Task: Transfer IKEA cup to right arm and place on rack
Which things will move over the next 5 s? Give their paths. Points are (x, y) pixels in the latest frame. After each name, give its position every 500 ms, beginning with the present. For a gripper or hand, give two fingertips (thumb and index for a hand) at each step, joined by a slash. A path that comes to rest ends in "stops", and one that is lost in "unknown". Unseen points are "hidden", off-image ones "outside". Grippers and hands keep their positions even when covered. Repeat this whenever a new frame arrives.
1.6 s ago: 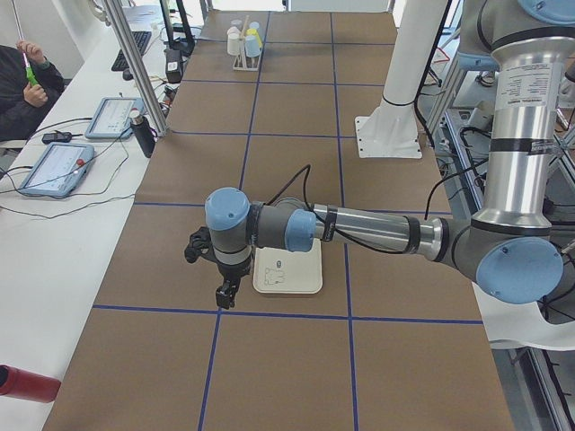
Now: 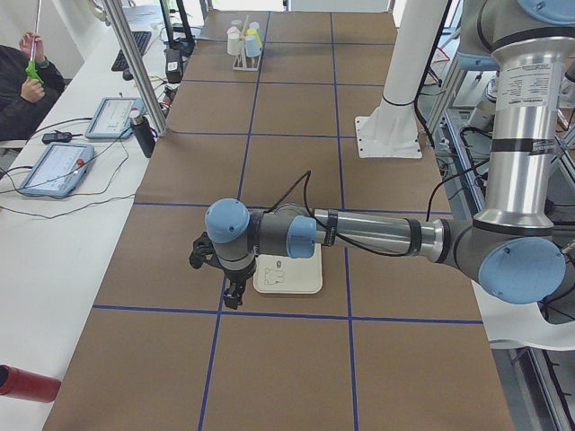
human hand on the left: (33, 38)/(29, 33) (33, 39)/(26, 35) (32, 40)/(23, 36) (29, 40)/(18, 35) (26, 40)/(13, 34) (26, 40)/(12, 33) (28, 41)/(18, 31) (31, 41)/(24, 30) (28, 42)/(23, 31) stops
robot's left gripper: (239, 302)/(252, 272) (239, 302)/(252, 272) (237, 301)/(249, 271) (236, 299)/(246, 268) (236, 300)/(246, 269) (236, 300)/(245, 269) stops

